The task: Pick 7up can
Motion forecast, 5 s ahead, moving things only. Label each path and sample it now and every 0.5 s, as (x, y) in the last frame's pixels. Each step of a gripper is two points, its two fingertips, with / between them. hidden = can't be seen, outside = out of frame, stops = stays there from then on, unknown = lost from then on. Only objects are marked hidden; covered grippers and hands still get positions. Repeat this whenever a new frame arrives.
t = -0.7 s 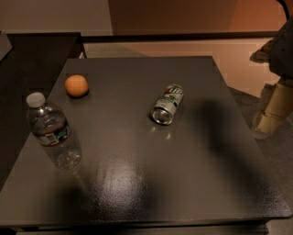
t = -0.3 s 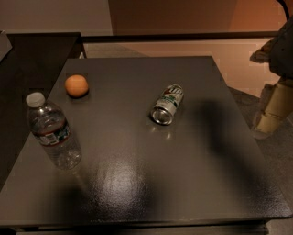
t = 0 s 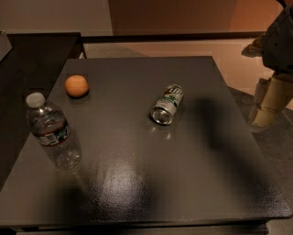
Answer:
robot gripper: (242, 53)/(254, 131) (211, 46)/(237, 116) (185, 47)/(224, 109) (166, 52)/(214, 106) (156, 56)/(206, 101) (153, 66)/(205, 102) (150, 76)/(203, 103) (149, 85)/(200, 109) (148, 93)/(197, 115) (148, 98)/(193, 117) (150, 95)/(187, 112)

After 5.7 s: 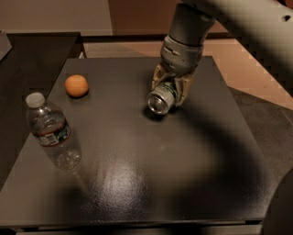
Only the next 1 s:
7up can: (166, 94) (163, 77) (159, 59)
robot gripper: (153, 91)/(178, 105) (148, 74)/(176, 89) (144, 55)/(171, 72)

